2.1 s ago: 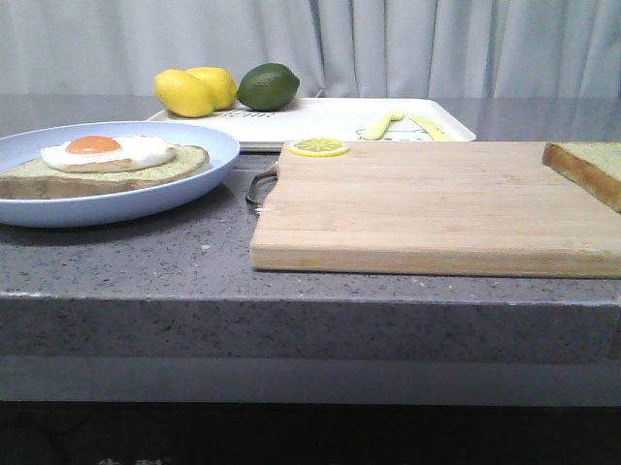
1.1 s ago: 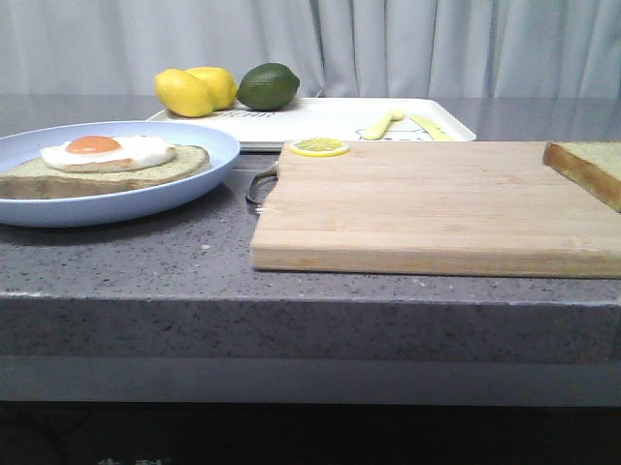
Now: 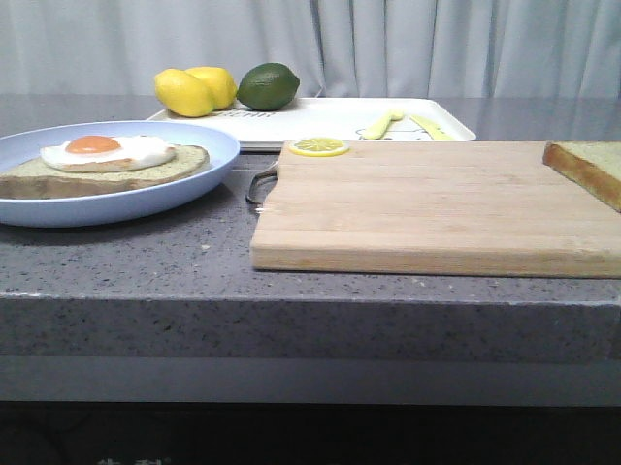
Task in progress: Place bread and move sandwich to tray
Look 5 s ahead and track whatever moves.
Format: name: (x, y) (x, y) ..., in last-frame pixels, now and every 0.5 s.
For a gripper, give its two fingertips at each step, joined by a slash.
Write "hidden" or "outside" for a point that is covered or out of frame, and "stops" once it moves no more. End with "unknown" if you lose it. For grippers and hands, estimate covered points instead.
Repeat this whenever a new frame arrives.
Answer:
plain bread slice: (594, 171) (594, 171) (594, 171) (594, 171) (594, 171) (594, 171) (593, 171) (591, 145) (585, 74) (321, 13) (63, 20)

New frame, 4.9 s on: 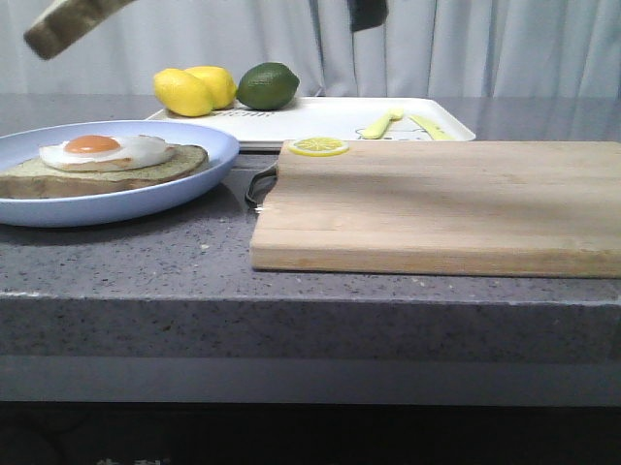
plain bread slice: (74, 20) (43, 27) (60, 87) (80, 112) (97, 127) stops
right gripper: outside outside (108, 38)/(124, 57) (89, 57)/(136, 103) (201, 21)/(265, 69) (407, 19)/(462, 38) outside outside outside outside outside

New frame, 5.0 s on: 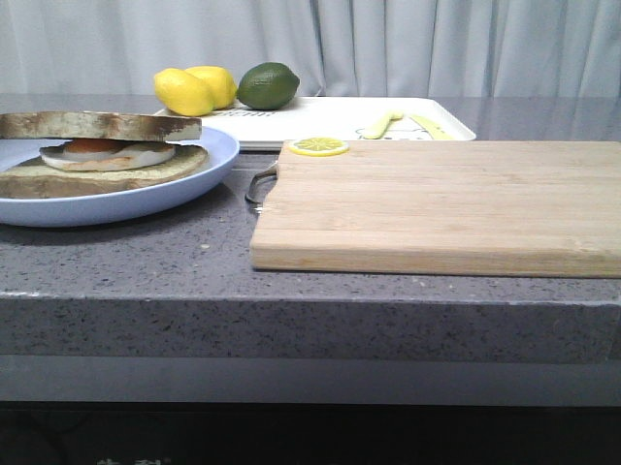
plain bread slice: (99, 127) hidden hidden hidden (252, 82) stops
light blue plate: (107, 175) (152, 115) (197, 55) (230, 40) (245, 94) (251, 117) stops
bread slice with fried egg: (102, 169) (147, 106) (191, 43) (228, 28) (251, 84) (259, 108) stops
left gripper: outside outside outside (157, 33)/(140, 42) (170, 82)/(156, 97) (181, 105)/(160, 120) outside outside outside outside outside

